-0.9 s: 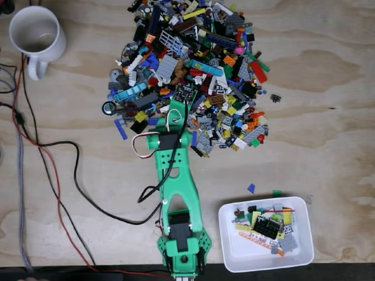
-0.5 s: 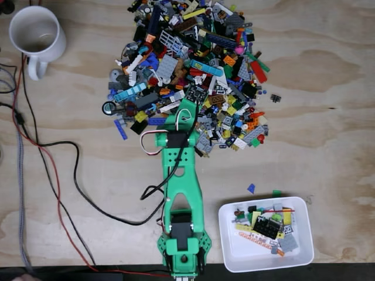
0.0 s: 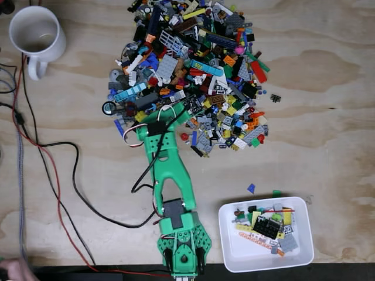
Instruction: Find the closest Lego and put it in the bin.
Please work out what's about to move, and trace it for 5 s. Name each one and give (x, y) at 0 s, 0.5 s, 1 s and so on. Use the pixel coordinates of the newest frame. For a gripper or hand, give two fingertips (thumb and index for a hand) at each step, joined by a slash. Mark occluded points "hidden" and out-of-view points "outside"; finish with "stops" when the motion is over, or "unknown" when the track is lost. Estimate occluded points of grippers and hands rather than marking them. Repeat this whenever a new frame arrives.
human hand: (2, 263)/(6, 277) (8, 253)/(14, 270) outside outside outside outside outside outside outside outside outside
gripper: (165, 132)/(158, 134) (163, 127)/(154, 128) (164, 130)/(160, 131) (167, 123)/(163, 125) (233, 157)/(233, 157) (254, 175)/(245, 175) (249, 152)/(238, 151) (249, 154)/(240, 153) (256, 159)/(246, 158) (255, 156)/(250, 156) (254, 154)/(249, 154)

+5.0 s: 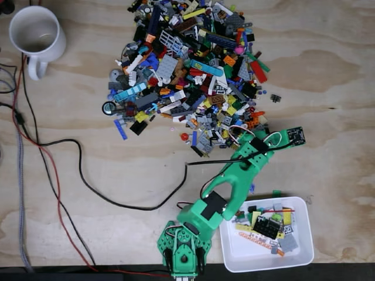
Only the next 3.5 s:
tiny dark red Lego stud: hidden (270, 158) hidden hidden hidden (271, 167) hidden (271, 167)
gripper: (254, 154)/(249, 154) (252, 151)/(246, 151) (252, 162)/(244, 162) (249, 164)/(242, 164) (250, 163)/(245, 163) (254, 154)/(248, 154) (267, 178)/(261, 176) (254, 218)/(248, 216)

